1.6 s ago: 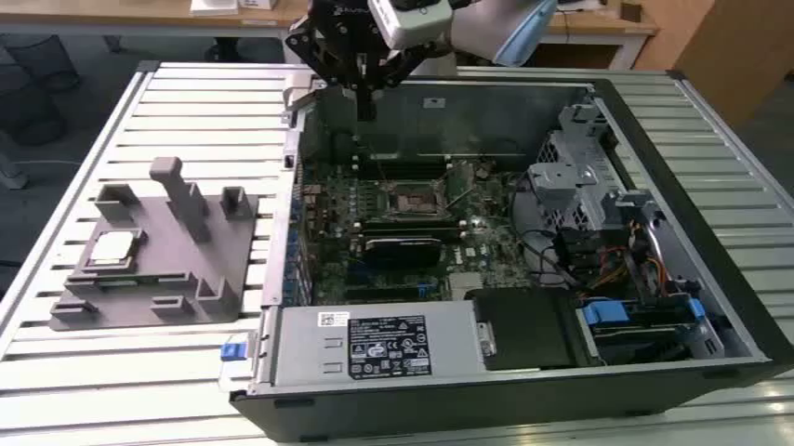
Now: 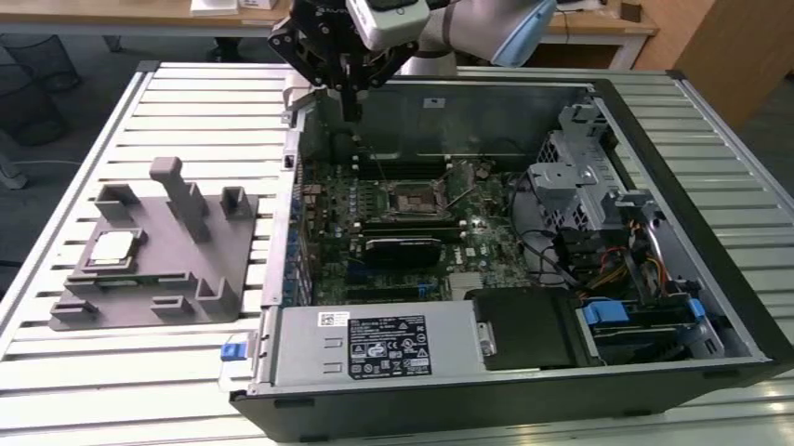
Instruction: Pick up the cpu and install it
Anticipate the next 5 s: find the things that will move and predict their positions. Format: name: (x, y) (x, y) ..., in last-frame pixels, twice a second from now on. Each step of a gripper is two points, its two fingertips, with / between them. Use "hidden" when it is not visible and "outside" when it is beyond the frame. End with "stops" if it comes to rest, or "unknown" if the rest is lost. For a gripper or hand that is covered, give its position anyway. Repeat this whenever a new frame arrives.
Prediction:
gripper: (352, 127)/(352, 127) (346, 128)/(346, 128) (339, 128)/(338, 128) (331, 128)/(330, 128) (316, 129)/(315, 129) (302, 130)/(302, 130) (292, 130)/(291, 130) (279, 131)/(279, 131) (264, 132)/(263, 132) (247, 132)/(246, 132) (224, 133)/(224, 133)

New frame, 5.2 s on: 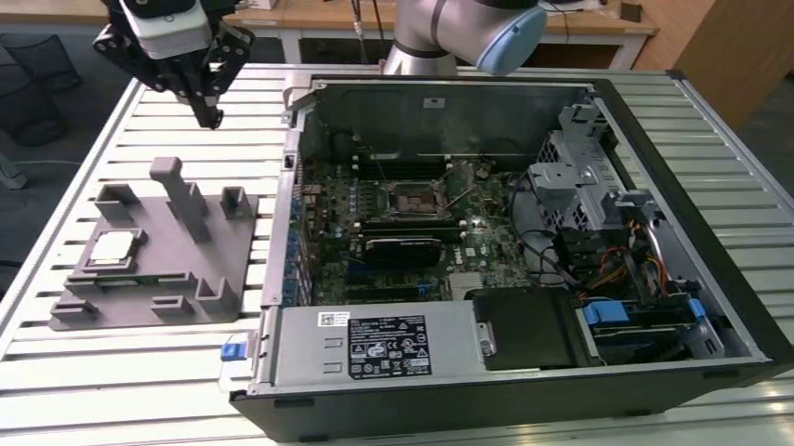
gripper: (216, 134)/(215, 134) (199, 138)/(199, 138) (184, 141)/(184, 141) (163, 142)/(163, 142) (141, 143)/(140, 143) (119, 144)/(118, 144) (97, 144)/(96, 144) (76, 145)/(76, 145) (60, 145)/(60, 145) (49, 146)/(48, 146) (39, 147)/(38, 147)

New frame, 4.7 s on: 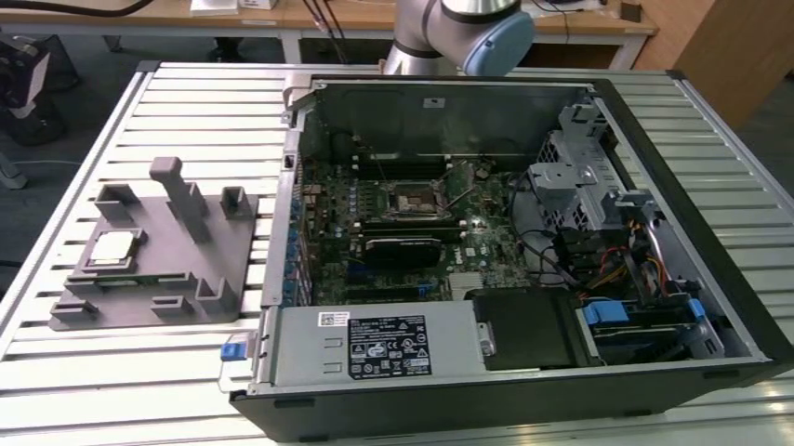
gripper: (45, 146)/(44, 146) (36, 147)/(35, 147) (34, 148)/(33, 148) (35, 152)/(35, 152) (37, 157)/(36, 157) (39, 161)/(38, 161) (45, 166)/(29, 165) (57, 170)/(19, 169) (68, 173)/(12, 173) (69, 181)/(14, 182) (75, 185)/(20, 187)

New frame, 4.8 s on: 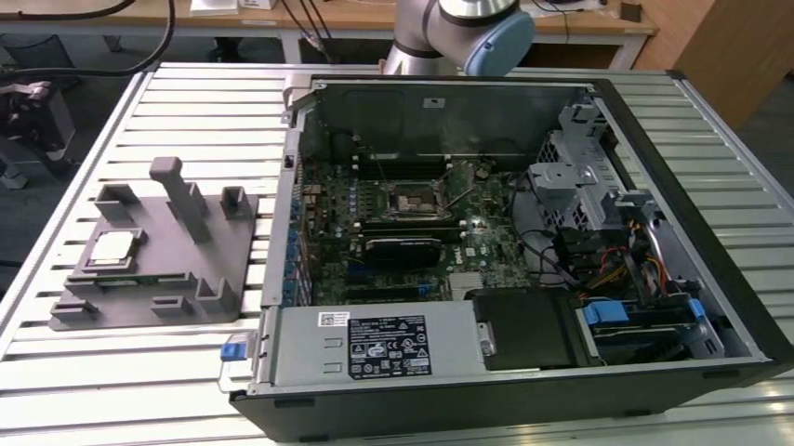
gripper: (72, 183)/(17, 185) (79, 187)/(23, 190) (82, 192)/(27, 195) (88, 197)/(33, 201) (97, 202)/(44, 206) (101, 207)/(49, 211) (104, 210)/(52, 214) (106, 212)/(54, 216) stops

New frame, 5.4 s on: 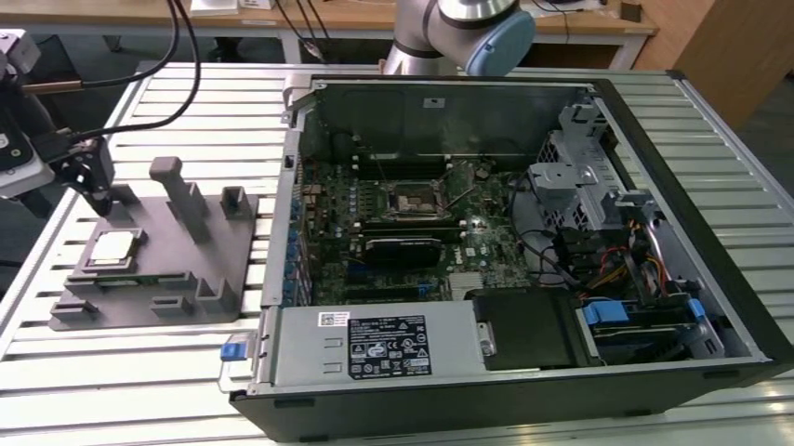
gripper: (110, 218)/(60, 222) (113, 221)/(64, 225) (118, 226)/(70, 229) (122, 231)/(74, 233) (125, 234)/(78, 236) (127, 236)/(80, 238) (128, 237)/(82, 240) (129, 240)/(84, 242) (132, 242)/(86, 244) stops

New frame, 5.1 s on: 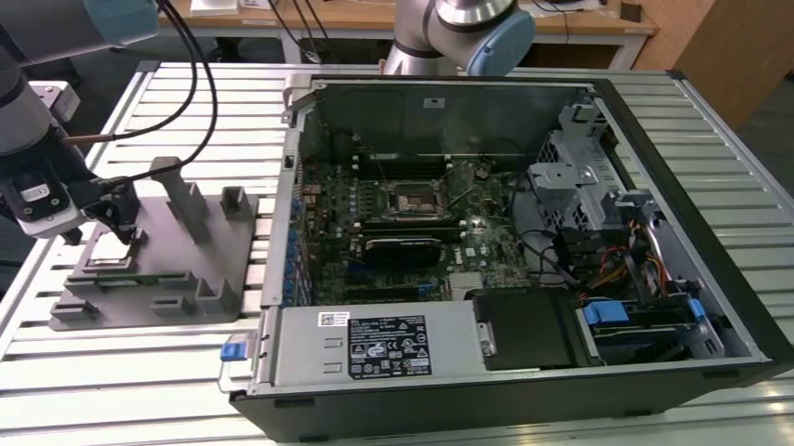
gripper: (133, 245)/(89, 247) (137, 246)/(89, 249) (140, 249)/(90, 252) (142, 250)/(93, 252) (144, 251)/(95, 253) (144, 252)/(99, 255) (141, 254)/(104, 256) (140, 253)/(105, 255) (137, 250)/(101, 252) stops

